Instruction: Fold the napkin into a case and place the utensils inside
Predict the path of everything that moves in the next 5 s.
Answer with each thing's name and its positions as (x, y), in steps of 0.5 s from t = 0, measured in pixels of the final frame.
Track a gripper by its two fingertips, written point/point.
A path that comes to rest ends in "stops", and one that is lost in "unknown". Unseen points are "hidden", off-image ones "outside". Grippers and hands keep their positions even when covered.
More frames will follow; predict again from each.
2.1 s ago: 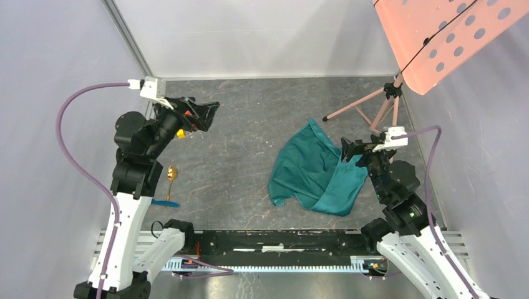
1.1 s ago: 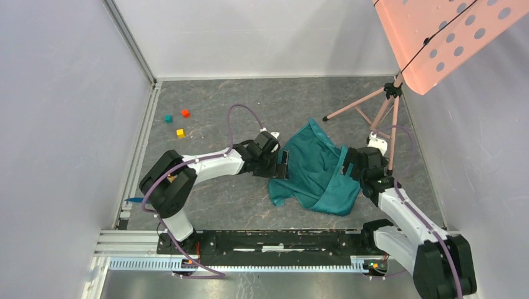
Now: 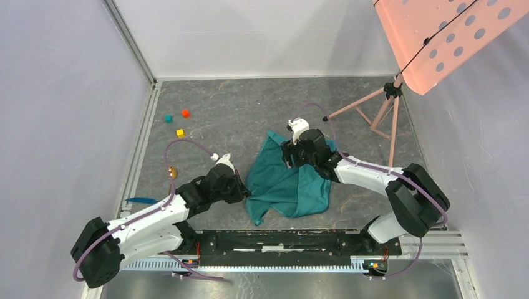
teal cloth napkin: (290, 179) (288, 179) (288, 179) (288, 179) (288, 179) (269, 151) (259, 145) (257, 150) (258, 156) (261, 148) (261, 147)
robot's left gripper: (250, 193)/(250, 193) (250, 165)/(269, 162) (251, 158)/(266, 151) (266, 134)/(276, 128) (271, 134)/(271, 134) (241, 105)/(241, 105) (172, 104)/(172, 104) (177, 81)/(177, 81) (204, 106)/(220, 101) (213, 128)/(232, 121) (226, 181)/(242, 173)
robot's right gripper: (284, 157)/(299, 150) (305, 147)/(322, 146) (301, 139)/(314, 140) (305, 140)/(307, 141) (305, 140)/(305, 140) (310, 116)/(310, 116) (322, 104)/(322, 104) (316, 86)/(316, 86) (294, 87)/(309, 84) (289, 137)/(307, 130) (291, 184)/(306, 176)

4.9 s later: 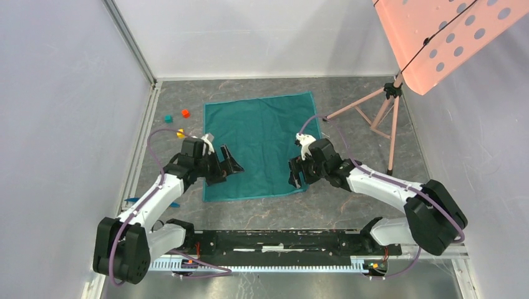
robot's left gripper: (226, 178)/(242, 170) (221, 186)/(239, 176) (210, 185)/(228, 174) (204, 156)/(224, 148) (212, 164)/(231, 157) (226, 181)/(242, 172) (260, 185)/(277, 184) (278, 181)/(293, 179) (266, 179)/(283, 177) (262, 180)/(279, 177) (256, 181)/(273, 178)
robot's right gripper: (289, 181)/(304, 173) (314, 170)/(334, 166) (306, 170)/(318, 168) (305, 172)/(305, 172) (319, 174)/(319, 174) (296, 181)/(301, 178) (318, 166)/(334, 164) (293, 183)/(304, 180) (288, 157)/(299, 154) (298, 161)/(305, 163) (295, 159)/(299, 160)

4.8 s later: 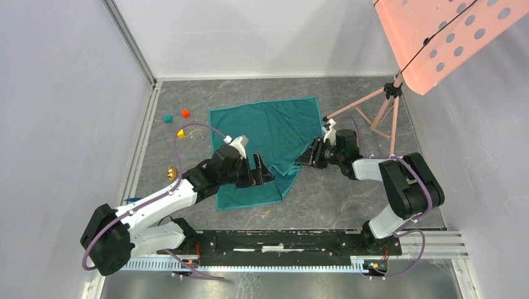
teal cloth napkin: (264, 149) (264, 149) (264, 150) (264, 150) (273, 155) (277, 157) (277, 157) (269, 154) (266, 150) stops
robot's left gripper: (257, 181)/(274, 177) (254, 182)/(271, 178) (251, 181)/(268, 177) (245, 179)/(263, 173) (241, 179)/(259, 173) (236, 156)/(253, 146) (236, 127)/(249, 114) (225, 131)/(237, 117) (221, 129)/(234, 115) (222, 151)/(236, 140) (210, 165)/(225, 154)
robot's right gripper: (296, 160)/(300, 162) (294, 160)/(299, 162) (292, 161)/(295, 162) (307, 167)/(307, 167) (346, 185)/(347, 185) (313, 142)/(329, 140) (295, 113)/(309, 113) (290, 110)/(303, 110) (286, 103)/(300, 102) (281, 129)/(298, 124) (328, 173)/(351, 178)

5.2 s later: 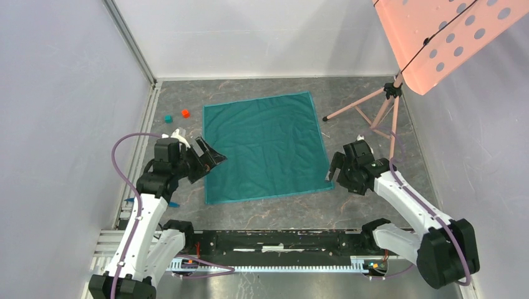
robot's left gripper: (210, 170)/(225, 158) (216, 167)/(230, 156) (218, 168)/(231, 157) (219, 169)/(232, 158) (212, 185)/(228, 172) (210, 208)/(223, 197) (211, 207)/(218, 199) (212, 207)/(218, 199) (213, 205)/(217, 200) (214, 192)/(214, 192) (196, 143)/(196, 143)
robot's right gripper: (327, 180)/(348, 189) (325, 188)/(342, 196) (326, 185)/(342, 192) (327, 186)/(335, 190) (332, 187)/(332, 187) (331, 183)/(331, 183) (328, 179)/(328, 179) (327, 178)/(327, 178) (327, 178)/(327, 178) (325, 180)/(325, 180) (327, 147)/(327, 147)

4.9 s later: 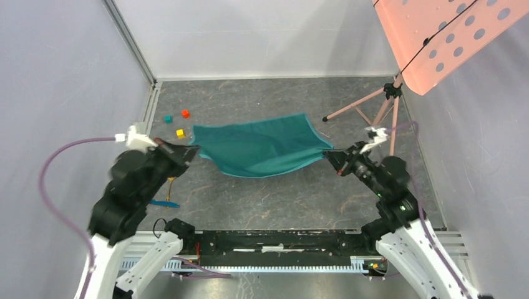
teal cloth napkin: (260, 146) (260, 172) (274, 176) (275, 148) (273, 152) (273, 155) (273, 157) stops
robot's left gripper: (199, 144)/(199, 144) (166, 127)/(166, 127) (212, 106)/(212, 106) (223, 108)/(223, 108) (220, 138)/(220, 138) (215, 153)/(215, 153) (214, 158)/(214, 158) (213, 159)/(213, 159) (212, 161)/(212, 161) (212, 161)/(212, 161) (212, 167)/(212, 167)
robot's right gripper: (324, 150)/(324, 150) (364, 126)/(364, 126) (341, 127)/(341, 127) (334, 116)/(334, 116) (325, 142)/(325, 142) (324, 167)/(324, 167) (323, 180)/(323, 180) (322, 179)/(322, 179) (321, 183)/(321, 183) (321, 182)/(321, 182) (321, 187)/(321, 187)

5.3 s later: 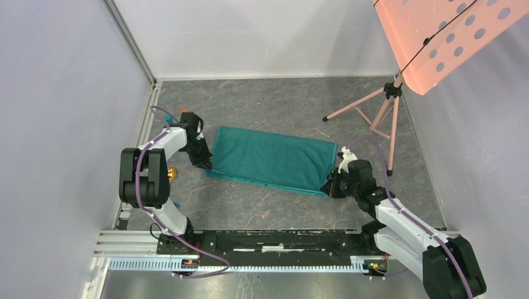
teal cloth napkin: (272, 161) (272, 162) (272, 163) (272, 163) (270, 165) (269, 165) (266, 164) (264, 164) (262, 165) stops
robot's left gripper: (212, 168)/(212, 168) (205, 166)/(213, 162) (209, 162)/(219, 157) (210, 173)/(221, 167) (211, 162)/(224, 154) (225, 140)/(236, 131) (220, 140)/(231, 130) (216, 156)/(229, 145) (214, 169)/(227, 157) (211, 175)/(225, 163) (209, 181)/(224, 168)
robot's right gripper: (321, 188)/(321, 188) (320, 193)/(323, 193) (321, 186)/(330, 186) (321, 189)/(329, 189) (317, 168)/(328, 166) (310, 147)/(323, 146) (322, 149)/(336, 148) (293, 164)/(307, 159) (307, 189)/(317, 186) (309, 192)/(319, 189) (317, 190)/(329, 187)

